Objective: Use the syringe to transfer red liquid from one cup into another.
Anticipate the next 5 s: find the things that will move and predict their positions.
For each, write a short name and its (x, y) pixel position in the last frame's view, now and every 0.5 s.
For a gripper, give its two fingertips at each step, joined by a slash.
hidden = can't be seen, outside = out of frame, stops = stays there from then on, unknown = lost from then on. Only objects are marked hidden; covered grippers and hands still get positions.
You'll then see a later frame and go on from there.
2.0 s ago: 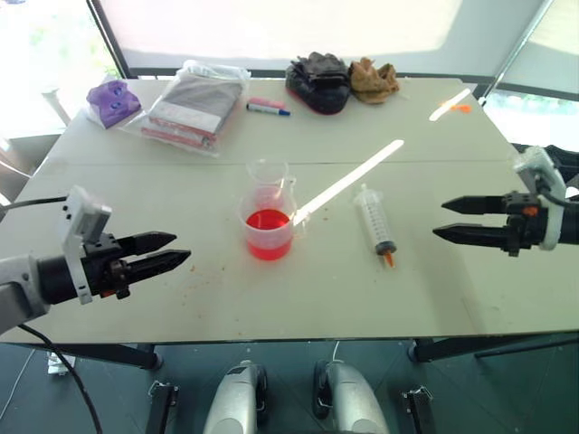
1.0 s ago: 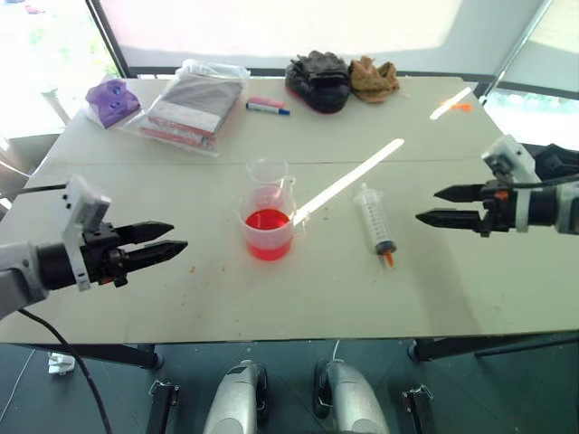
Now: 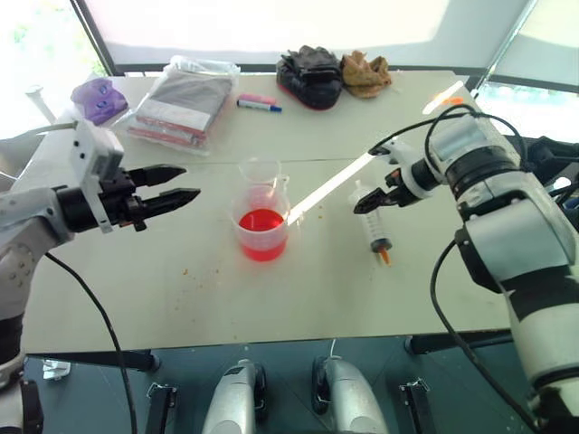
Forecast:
clear syringe with orange tip: (373, 220) (366, 199) (357, 174) (293, 127) (253, 128) (251, 145) (251, 149) (254, 160) (254, 174) (250, 184) (251, 188)
left gripper: (187, 170)/(201, 191) (177, 160)/(194, 180) (169, 152)/(187, 171) (170, 113)/(186, 136) (185, 70)/(198, 99) (225, 72)/(228, 102) (222, 52)/(233, 81) (241, 73)/(249, 103) (250, 96)/(256, 125) (247, 111)/(255, 138) (249, 118)/(256, 144)
right gripper: (358, 203)/(354, 212) (350, 186)/(345, 193) (346, 158)/(341, 164) (298, 109)/(273, 116) (264, 105)/(230, 118) (261, 122)/(228, 136) (261, 127)/(230, 141) (263, 136)/(232, 151) (262, 151)/(233, 167) (257, 161)/(228, 175) (258, 165)/(230, 180)

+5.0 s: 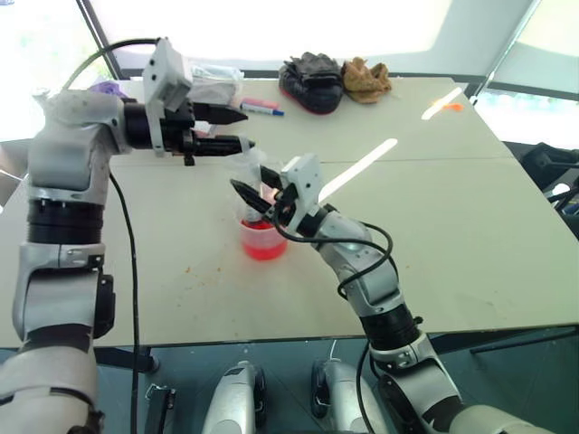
clear syringe with orange tip: (251, 188) (256, 176) (254, 170) (252, 168) (261, 134) (245, 63) (242, 86) (246, 94) (242, 105) (241, 111) (244, 120)
left gripper: (249, 118)/(256, 144) (256, 99)/(264, 125) (255, 83)/(264, 110) (229, 95)/(240, 121) (182, 134)/(195, 155) (182, 110)/(199, 129) (174, 44)/(194, 68) (207, 22)/(223, 44) (209, 24)/(224, 48) (221, 29)/(234, 54) (226, 44)/(237, 72)
right gripper: (258, 165)/(230, 180) (266, 158)/(237, 171) (266, 157)/(237, 170) (261, 157)/(233, 171) (274, 129)/(240, 143) (258, 58)/(226, 71) (255, 79)/(226, 89) (257, 86)/(229, 99) (253, 96)/(226, 110) (251, 101)/(224, 116) (253, 108)/(227, 123)

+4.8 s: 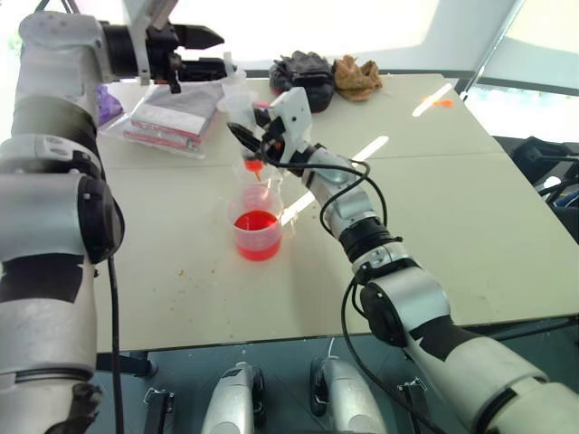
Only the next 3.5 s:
clear syringe with orange tip: (243, 118) (244, 121) (243, 125) (244, 128) (246, 85) (344, 71) (366, 159) (369, 225)
left gripper: (224, 41)/(237, 68) (228, 49)/(236, 77) (231, 59)/(235, 87) (230, 66)/(237, 94) (199, 14)/(209, 38) (210, 117)/(225, 136) (219, 170)/(236, 186) (222, 188)/(241, 203)
right gripper: (252, 108)/(227, 123) (254, 108)/(228, 122) (253, 109)/(227, 123) (254, 110)/(228, 125) (258, 65)/(227, 78) (353, 51)/(325, 63) (358, 140)/(342, 149) (346, 206)/(340, 213)

